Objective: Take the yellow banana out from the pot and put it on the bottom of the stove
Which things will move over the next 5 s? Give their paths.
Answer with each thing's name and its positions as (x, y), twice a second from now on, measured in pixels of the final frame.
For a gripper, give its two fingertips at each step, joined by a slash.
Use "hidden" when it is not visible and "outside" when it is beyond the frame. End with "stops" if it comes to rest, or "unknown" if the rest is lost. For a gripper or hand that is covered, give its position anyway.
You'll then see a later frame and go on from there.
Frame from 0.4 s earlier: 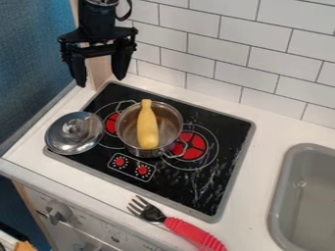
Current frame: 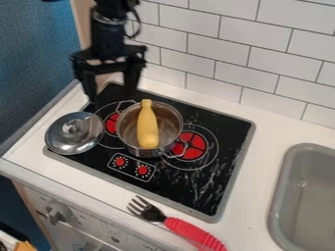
yellow banana: (148, 126) (147, 126) (147, 126) (147, 127) (144, 129) (144, 108) (129, 103) (105, 138) (89, 162) (88, 171) (86, 181)
black robot gripper: (95, 104)/(129, 95) (107, 117)/(141, 108) (118, 130)/(153, 120) (128, 140)/(162, 131) (132, 143)/(158, 132) (130, 120)/(158, 108) (111, 118)/(140, 102) (90, 155)/(114, 136) (77, 177)/(99, 157) (76, 179)/(101, 160) (75, 181)/(103, 163)

